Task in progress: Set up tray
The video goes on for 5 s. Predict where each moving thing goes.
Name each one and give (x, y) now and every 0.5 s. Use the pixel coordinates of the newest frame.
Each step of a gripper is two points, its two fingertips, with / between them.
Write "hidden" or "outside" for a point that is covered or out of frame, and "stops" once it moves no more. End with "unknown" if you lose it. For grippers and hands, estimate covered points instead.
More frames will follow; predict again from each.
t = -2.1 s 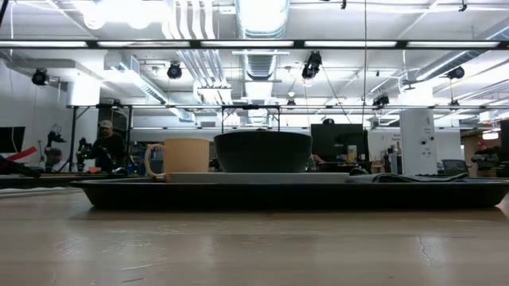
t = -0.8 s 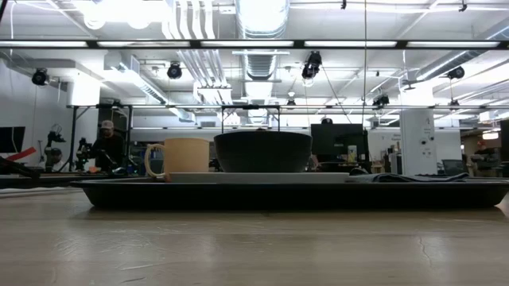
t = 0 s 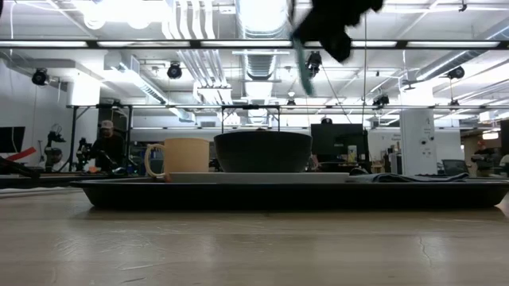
teal-handled spoon: (301, 57) (368, 123) (389, 160) (398, 177) stops
robot's left gripper: outside outside outside outside outside (185, 3)/outside (192, 6)/outside (193, 6)/outside (193, 10)/outside (193, 10)/outside (192, 5)/outside
robot's right gripper: (291, 43)/(291, 45) (356, 122)/(357, 123) (379, 162)/(381, 163) (383, 184)/(393, 187) (357, 126)/(374, 138) (415, 59)/(413, 79) outside outside outside outside outside

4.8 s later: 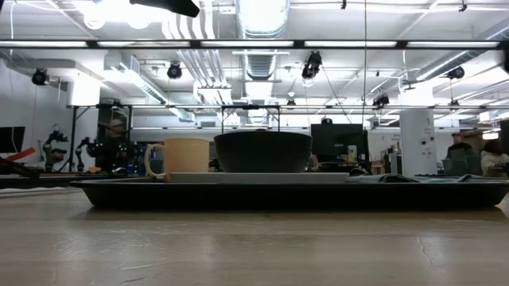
grey-handled fork: hidden hidden (320, 11) hidden hidden hidden hidden hidden hidden (200, 8) (207, 8)
robot's left gripper: (193, 10)/outside outside outside outside outside outside outside outside outside outside outside

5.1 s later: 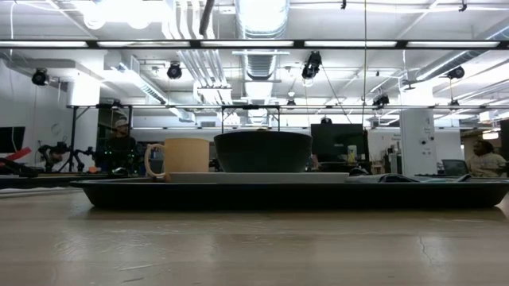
grey-handled fork: (209, 8) (197, 6) hidden hidden hidden hidden hidden hidden hidden hidden hidden

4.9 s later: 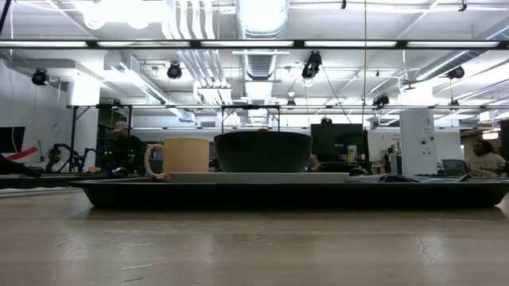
grey-handled fork: hidden hidden hidden hidden hidden hidden hidden hidden hidden (375, 77) (370, 98)
robot's right gripper: outside outside outside outside outside outside outside outside outside (366, 44)/(367, 44) (354, 126)/(355, 126)

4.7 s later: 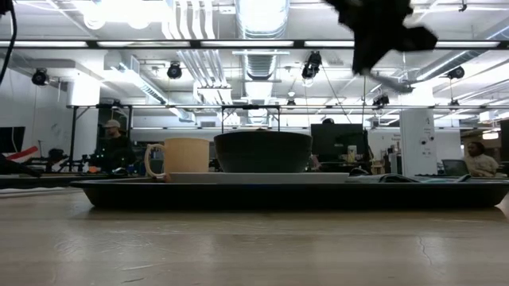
grey-handled fork: (375, 77) (367, 112) (358, 147) (353, 175) (358, 175) (364, 175) (371, 178) stops
robot's left gripper: outside outside outside outside outside outside outside (102, 4)/outside (35, 110)/(44, 107) outside/(4, 142) (8, 166)/(27, 170)
robot's right gripper: (361, 73)/(361, 73) (355, 148)/(355, 148) (343, 176)/(343, 176) (352, 175)/(352, 175) (345, 166)/(345, 166) (355, 182)/(356, 182) (350, 183)/(359, 186) (341, 122)/(352, 132) (360, 88)/(366, 99) stops

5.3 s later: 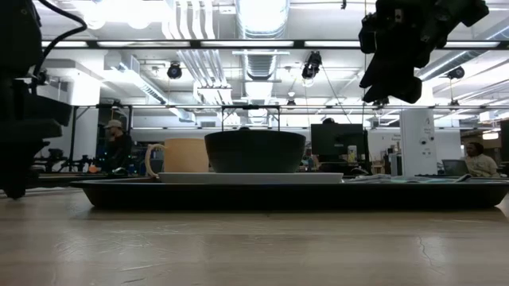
grey table knife: (29, 192) (29, 192) (92, 120) (170, 38) hidden hidden hidden hidden hidden hidden hidden
robot's left gripper: outside/(18, 196) (10, 194)/(12, 194) (88, 126)/(90, 126) (157, 50)/(158, 51) outside outside outside outside outside outside outside
robot's right gripper: (363, 88)/(365, 101) (363, 90)/(365, 99) (347, 75)/(348, 85) (312, 25)/(314, 35) outside outside outside outside outside outside outside

